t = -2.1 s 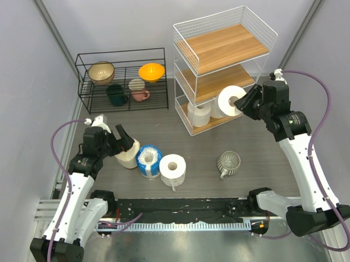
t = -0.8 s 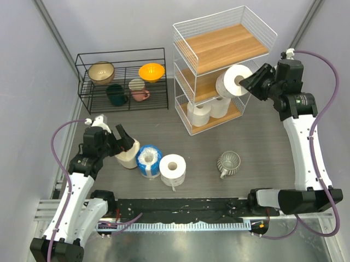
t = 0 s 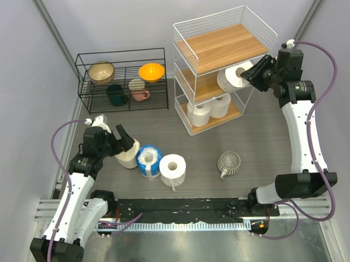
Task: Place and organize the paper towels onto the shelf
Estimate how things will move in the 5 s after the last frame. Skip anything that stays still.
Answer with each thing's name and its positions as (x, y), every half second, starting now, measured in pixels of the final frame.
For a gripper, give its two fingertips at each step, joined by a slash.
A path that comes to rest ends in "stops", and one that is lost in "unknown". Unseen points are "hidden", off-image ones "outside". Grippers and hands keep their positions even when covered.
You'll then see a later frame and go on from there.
white dotted paper roll: (235, 76) (236, 73) (233, 71) (232, 70) (229, 69) (227, 67) stops
robot's right gripper: (243, 75)/(248, 80) (244, 72)/(249, 76) (241, 70)/(246, 75) (239, 69)/(247, 77) (240, 68)/(248, 76) (239, 73)/(247, 80) (209, 129)/(219, 133) (183, 155)/(197, 158) (176, 161)/(191, 162) (174, 167)/(188, 166) (176, 166)/(185, 166)

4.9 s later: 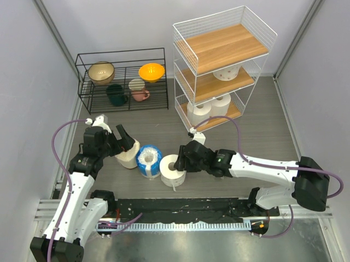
white dotted paper roll with loose end: (173, 170) (185, 157) (203, 129) (216, 105) (218, 96) (217, 89) (215, 84) (212, 81) (210, 80) (209, 80) (206, 77)
robot's right gripper: (176, 166)/(185, 166) (185, 157)/(194, 158) (214, 130)/(223, 133) (225, 99)/(234, 103) (225, 93)/(233, 97) (224, 87)/(232, 91) (222, 80)/(230, 84) (219, 73)/(227, 77) (217, 73)/(225, 77) (217, 75)/(229, 82) (220, 75)/(232, 81)

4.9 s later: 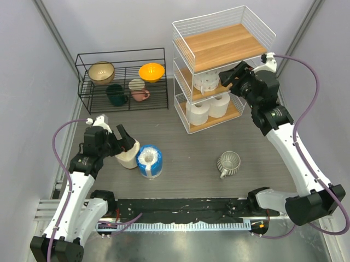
blue-wrapped paper roll: (149, 161) (149, 161) (149, 161) (149, 161) (149, 161) (153, 157) (186, 92) (241, 16) (245, 22) (238, 26) (241, 26)
robot's right gripper: (221, 74)/(232, 80) (223, 92)/(235, 96) (170, 159)/(185, 154) (157, 152)/(173, 150) (147, 158)/(161, 155) (154, 159)/(159, 158) (183, 96)/(191, 96) (250, 7)/(260, 12) (249, 24)/(256, 29) (245, 28)/(252, 32) (249, 28)/(256, 33)

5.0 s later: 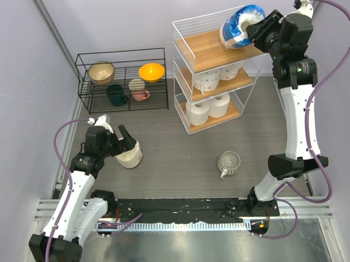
blue-wrapped paper roll: (242, 26) (236, 22) stops
cream-wrapped paper roll: (127, 153) (127, 153) (127, 153) (127, 153) (127, 153) (127, 153) (127, 152) (134, 153) (143, 155) stops
robot's left gripper: (118, 147)/(135, 141) (118, 147)/(135, 141) (118, 147)/(135, 141) (115, 145)/(132, 139) (99, 144)/(116, 135) (91, 149)/(109, 137) stops
robot's right gripper: (249, 28)/(256, 33) (246, 22)/(260, 33) (242, 45)/(256, 53) (166, 127)/(182, 125) (144, 154)/(160, 152) (123, 148)/(138, 147) (125, 152)/(141, 150) (137, 148)/(142, 147) (150, 144)/(162, 143) (149, 153)/(163, 151) (144, 151)/(158, 150)

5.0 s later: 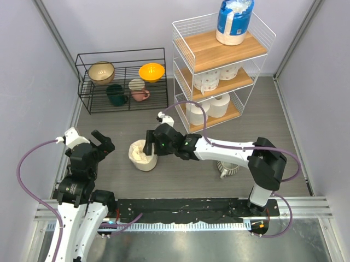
cream-wrapped paper roll: (143, 155) (143, 154) (158, 102) (211, 36) (218, 28) (211, 34) (213, 36) (212, 33) (207, 31) (204, 31) (204, 31)
robot's right gripper: (144, 151)/(158, 150) (147, 151)/(153, 150) (156, 122)/(162, 121) (254, 13)/(261, 17) (217, 32)/(224, 34) (217, 34)/(224, 36) (220, 36)/(226, 39) (220, 32)/(232, 36) (219, 29)/(232, 34) (225, 46)/(239, 50) (260, 82)/(274, 86)

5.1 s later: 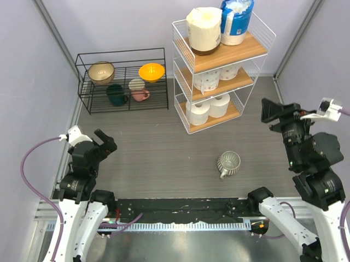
robot's left gripper: (94, 149)/(111, 138) (97, 149)/(115, 138) (98, 148)/(115, 137) (98, 148)/(116, 137) (100, 147)/(118, 136) (101, 146)/(118, 137) (101, 146)/(119, 137) (101, 146)/(119, 137) (101, 146)/(119, 137) (101, 144)/(119, 135) (102, 143)/(119, 134)
robot's right gripper: (263, 97)/(276, 102) (257, 131)/(269, 137) (251, 133)/(268, 144) (249, 133)/(266, 145) (222, 110)/(237, 118) (215, 90)/(228, 98) (211, 85)/(224, 94) (210, 84)/(223, 93) (214, 91)/(228, 98) (229, 125)/(247, 130) (234, 139)/(252, 145)

